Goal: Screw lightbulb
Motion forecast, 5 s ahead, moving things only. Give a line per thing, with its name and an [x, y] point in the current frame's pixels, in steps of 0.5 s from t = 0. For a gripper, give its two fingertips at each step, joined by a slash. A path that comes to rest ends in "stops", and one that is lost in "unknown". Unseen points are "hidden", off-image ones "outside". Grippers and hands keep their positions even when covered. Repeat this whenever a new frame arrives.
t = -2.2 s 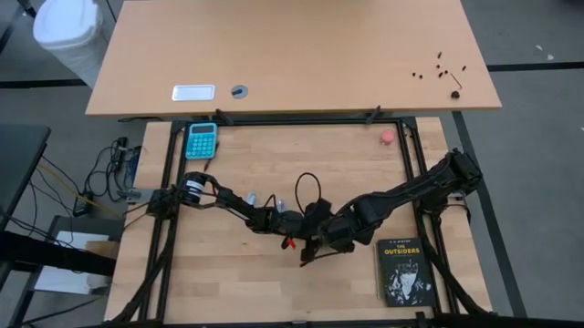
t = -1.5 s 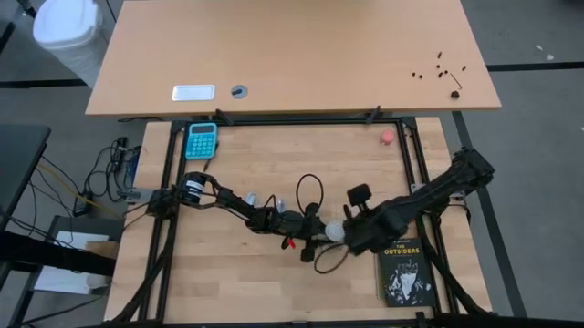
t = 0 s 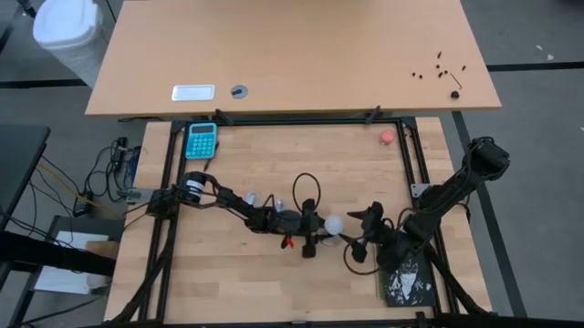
white lightbulb: [333, 225] [333, 221] [332, 220] [332, 218] [332, 216] [332, 215] [332, 214] [332, 214] [332, 212] stops
white round bulb socket: [329, 237] [328, 233] [328, 232] [328, 230] [328, 228] [328, 226] [328, 226] [328, 226] [329, 224] stops
robot's left gripper: [333, 225]/[333, 236] [331, 220]/[332, 231] [331, 219]/[332, 230] [331, 217]/[333, 227] [331, 214]/[333, 224] [331, 213]/[333, 224] [331, 213]/[333, 224] [331, 213]/[333, 223] [330, 210]/[333, 220] stops
robot's right gripper: [338, 233]/[348, 213] [336, 234]/[345, 215] [332, 230]/[342, 210] [332, 230]/[342, 212] [329, 223]/[340, 207] [328, 223]/[339, 206] [328, 223]/[339, 206] [328, 223]/[339, 207] [328, 223]/[339, 207] [331, 233]/[340, 214] [332, 236]/[340, 218]

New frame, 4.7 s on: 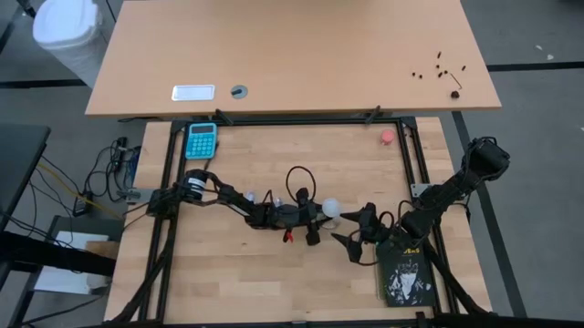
robot's right gripper: [332, 233]/[340, 214] [332, 237]/[341, 218] [334, 234]/[343, 215] [330, 234]/[342, 216] [324, 218]/[340, 203] [323, 214]/[338, 201] [322, 215]/[333, 203] [324, 213]/[335, 202] [317, 213]/[326, 200] [319, 214]/[327, 202] [319, 217]/[326, 205]

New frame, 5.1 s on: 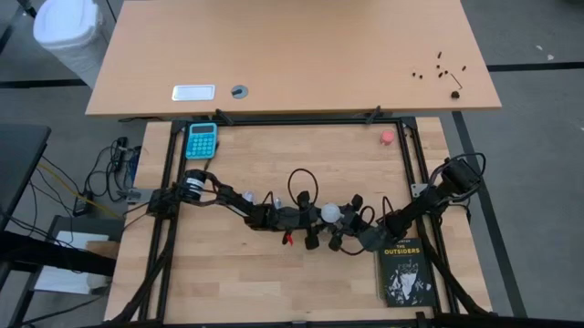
white lightbulb: [330, 214] [329, 215] [334, 226] [335, 227] [334, 227] [331, 227] [328, 226] stops
white round bulb socket: [328, 226] [328, 228] [330, 238] stops
robot's left gripper: [329, 211]/[331, 221] [329, 212]/[331, 222] [332, 223]/[332, 234] [333, 222]/[332, 233] [332, 223]/[332, 234] [332, 223]/[332, 234] [333, 222]/[332, 238] [334, 224]/[333, 235] [333, 227]/[332, 239] stops
robot's right gripper: [319, 217]/[325, 206] [320, 219]/[324, 209] [325, 236]/[324, 226] [324, 236]/[322, 223] [329, 235]/[330, 218] [323, 233]/[327, 216] [319, 231]/[324, 215] [319, 230]/[323, 216] [318, 237]/[318, 223] stops

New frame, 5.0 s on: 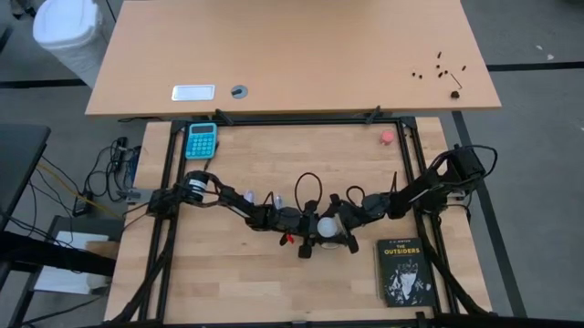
white lightbulb: [327, 228] [327, 228] [328, 224] [328, 219] [329, 217] [329, 216] [330, 216] [329, 217] [328, 219] [328, 225] [327, 227]
robot's left gripper: [333, 228]/[331, 240] [332, 228]/[331, 239] [332, 225]/[332, 236] [331, 218]/[332, 230] [330, 216]/[331, 227] [330, 216]/[331, 227] [330, 217]/[331, 228] [330, 216]/[332, 227] [330, 218]/[331, 229] [330, 222]/[331, 233] [331, 223]/[331, 235]
robot's right gripper: [320, 240]/[314, 221] [330, 236]/[325, 215] [329, 233]/[332, 211] [329, 232]/[337, 212] [320, 221]/[335, 206] [316, 216]/[331, 202] [316, 214]/[329, 201] [317, 214]/[325, 205] [317, 217]/[323, 209] [317, 231]/[319, 220] [318, 240]/[315, 230]

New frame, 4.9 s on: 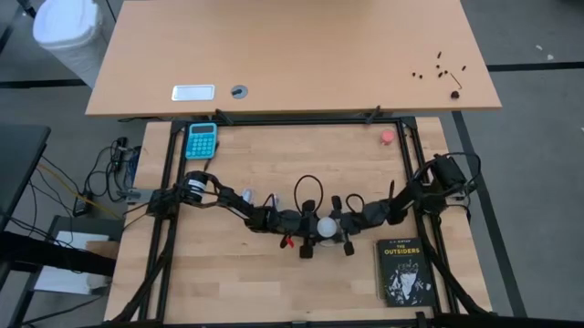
robot's right gripper: [318, 238]/[315, 228] [319, 239]/[315, 229] [323, 242]/[316, 225] [337, 229]/[334, 210] [339, 235]/[339, 216] [334, 237]/[339, 218] [325, 237]/[333, 219] [325, 232]/[336, 216] [323, 228]/[335, 213] [318, 219]/[330, 205] [318, 218]/[326, 208]

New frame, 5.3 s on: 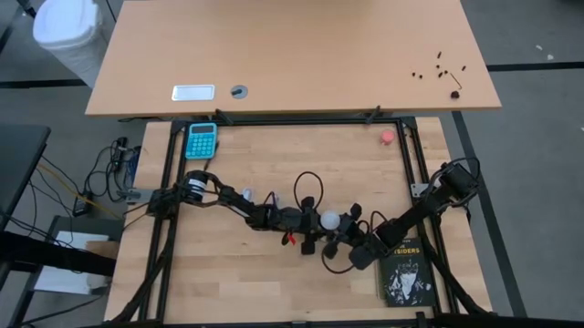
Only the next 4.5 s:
robot's right gripper: [318, 221]/[324, 213] [318, 225]/[323, 216] [321, 230]/[323, 221] [321, 238]/[319, 228] [328, 239]/[322, 231] [324, 233]/[315, 219] [333, 233]/[324, 214] [342, 232]/[338, 212] [340, 238]/[339, 219] [337, 242]/[342, 224]

